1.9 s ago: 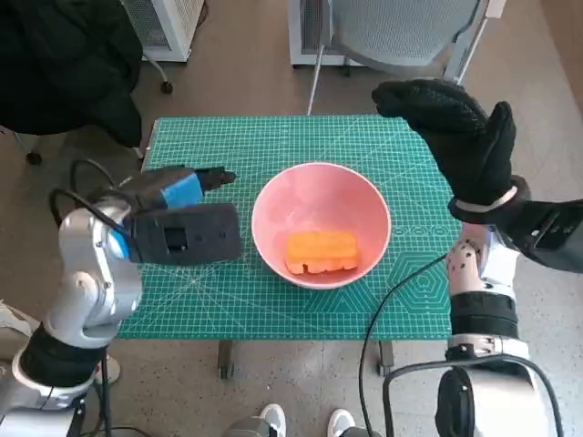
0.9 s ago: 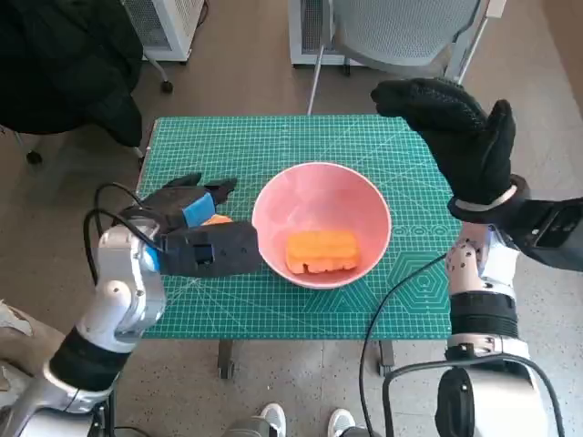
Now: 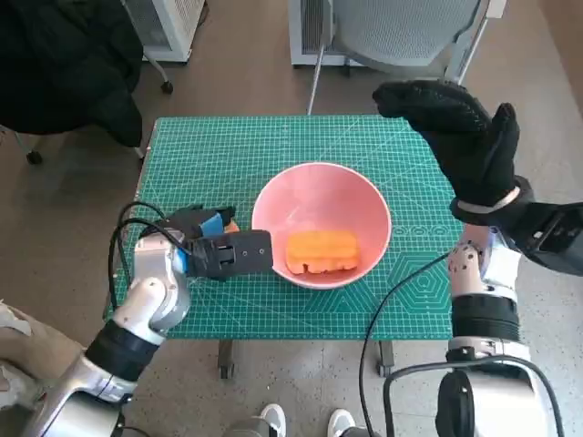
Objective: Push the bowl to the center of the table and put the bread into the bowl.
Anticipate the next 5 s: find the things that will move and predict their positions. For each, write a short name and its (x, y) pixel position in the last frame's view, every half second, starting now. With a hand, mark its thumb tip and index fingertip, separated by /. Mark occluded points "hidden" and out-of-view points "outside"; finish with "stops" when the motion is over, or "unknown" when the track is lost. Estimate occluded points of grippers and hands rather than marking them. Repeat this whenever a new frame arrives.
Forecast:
round bread bun: (218, 233) (217, 232) (214, 229) (208, 220) (201, 196) (214, 180) (231, 177) (248, 174) (261, 172) stops
left robot hand: (219, 251)/(234, 211) (218, 250)/(235, 208) (215, 248)/(233, 210) (208, 238)/(229, 207) (197, 215)/(225, 181) (199, 204)/(246, 162) (218, 203)/(264, 160) (237, 202)/(282, 158) (252, 201)/(296, 156) stops

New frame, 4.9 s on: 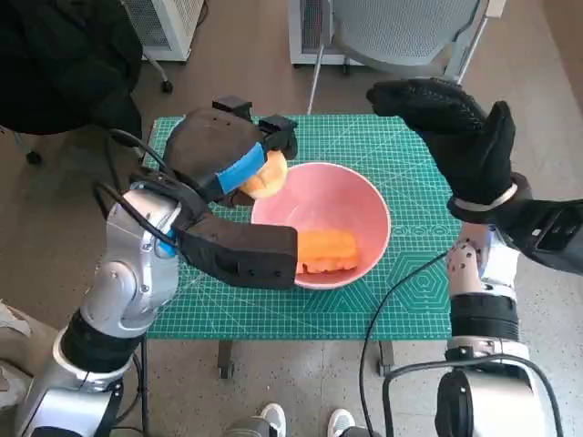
round bread bun: (257, 171) (257, 171) (258, 171) (301, 197) (315, 206) stops
left robot hand: (250, 199)/(293, 155) (250, 199)/(293, 155) (250, 200)/(294, 155) (294, 218)/(344, 170) (323, 226)/(375, 175) (321, 216)/(362, 151) (310, 198)/(343, 119) (285, 166)/(291, 68) (254, 146)/(238, 39) (229, 148)/(212, 47) (220, 150)/(212, 62)
right robot hand: (501, 102)/(369, 94) (502, 102)/(369, 94) (503, 102)/(370, 94) (516, 117)/(382, 104) (521, 114)/(387, 100) (517, 114)/(385, 100) (517, 113)/(385, 99) (520, 105)/(386, 91) (512, 97)/(383, 81) (504, 92)/(380, 76) (503, 88)/(379, 72)

